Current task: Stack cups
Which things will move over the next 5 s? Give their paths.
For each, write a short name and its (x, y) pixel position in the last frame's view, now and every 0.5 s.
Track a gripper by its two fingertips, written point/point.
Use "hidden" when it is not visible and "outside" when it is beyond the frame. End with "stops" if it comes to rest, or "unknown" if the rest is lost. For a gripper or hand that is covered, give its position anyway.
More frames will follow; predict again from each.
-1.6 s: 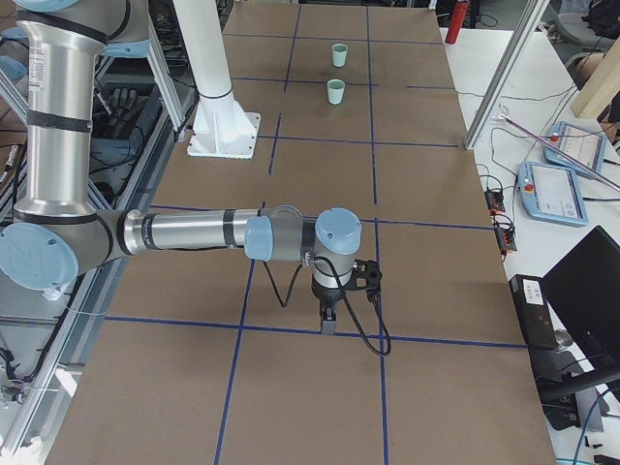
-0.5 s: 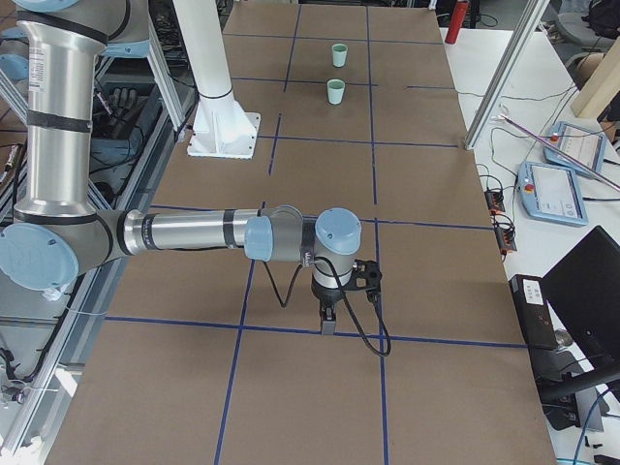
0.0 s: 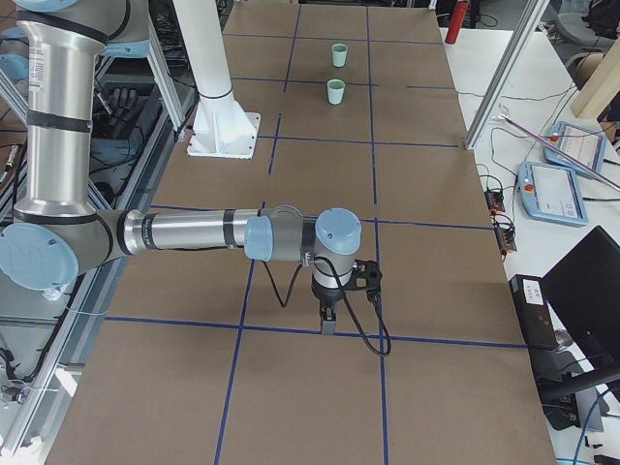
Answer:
pale green cup: (339, 55) (339, 55) (339, 55) (339, 55) (339, 55) (339, 53) (338, 48) (342, 38) (352, 24) (351, 33) (347, 52)
robot's left gripper: outside/(351, 6) (347, 13)/(344, 21) (337, 30)/(335, 38) (336, 38)/(336, 46) (335, 46)/(334, 54) (335, 51)/(334, 55) (334, 50)/(334, 50) (340, 25)/(340, 25) (350, 12)/(350, 12) (342, 43)/(342, 43) (341, 57)/(341, 57)

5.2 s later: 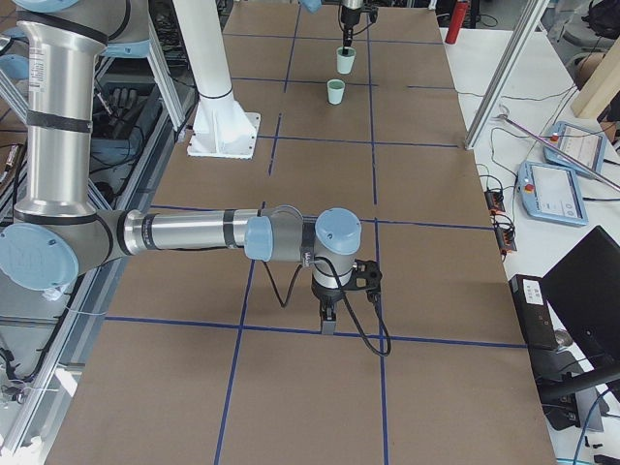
pale green cup: (345, 60) (342, 65) (339, 71) (337, 77) (336, 84) stops
robot's left gripper: (339, 60)/(340, 60) (336, 65)/(336, 65) (334, 70)/(334, 70) (333, 74)/(333, 74) (334, 75)/(334, 76) (335, 65)/(335, 74) (350, 30)/(349, 38) outside/(361, 9) outside outside outside

